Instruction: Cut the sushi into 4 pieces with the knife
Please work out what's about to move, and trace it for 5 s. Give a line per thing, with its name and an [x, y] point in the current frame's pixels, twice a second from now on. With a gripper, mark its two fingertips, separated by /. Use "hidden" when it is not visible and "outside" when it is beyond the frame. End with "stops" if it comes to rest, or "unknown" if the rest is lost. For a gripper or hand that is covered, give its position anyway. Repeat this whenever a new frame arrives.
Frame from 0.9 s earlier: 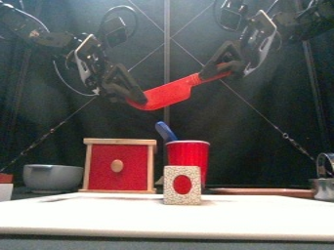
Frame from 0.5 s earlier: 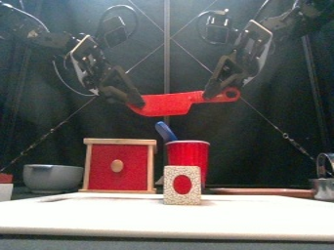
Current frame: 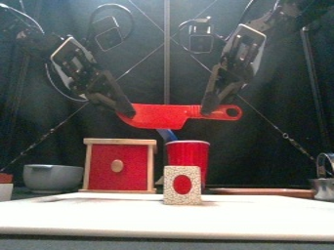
red plastic knife: [176, 115] [182, 139] [190, 152] [190, 154] [191, 163] [193, 174] [194, 177] [191, 149] [191, 138] [195, 145] [198, 161]
left gripper: [134, 115]/[132, 113] [137, 139]/[136, 136] [144, 154]/[143, 151] [143, 157]/[142, 154] [141, 167]/[140, 164] [138, 180]/[138, 176] [137, 184]/[137, 181] [136, 156]/[136, 153] [135, 144]/[134, 141] [134, 152]/[134, 149] [133, 170]/[134, 166]
right gripper: [204, 115]/[202, 112] [214, 139]/[212, 136] [223, 151]/[221, 148] [222, 153]/[220, 150] [223, 163]/[221, 159] [224, 175]/[222, 172] [225, 179]/[223, 175] [224, 151]/[222, 147] [226, 139]/[223, 136] [234, 147]/[230, 143] [239, 162]/[235, 158]

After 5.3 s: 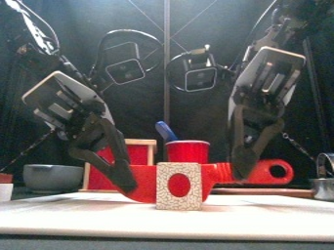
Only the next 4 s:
red plastic knife: [198, 181] [200, 182] [196, 179] [196, 144] [198, 140] [198, 150] [197, 163] [199, 173] [200, 182]
left gripper: [133, 190]/[134, 186] [141, 192]/[141, 187] [144, 189]/[144, 186] [140, 150]/[139, 147] [134, 147]/[134, 143] [130, 161]/[131, 157] [128, 176]/[129, 172] [133, 185]/[133, 181] [136, 193]/[137, 189]
right gripper: [240, 180]/[236, 176] [237, 186]/[234, 182] [226, 180]/[224, 176] [231, 147]/[228, 143] [241, 142]/[236, 139] [243, 151]/[239, 148] [243, 164]/[239, 160] [242, 176]/[238, 172] [241, 186]/[237, 182]

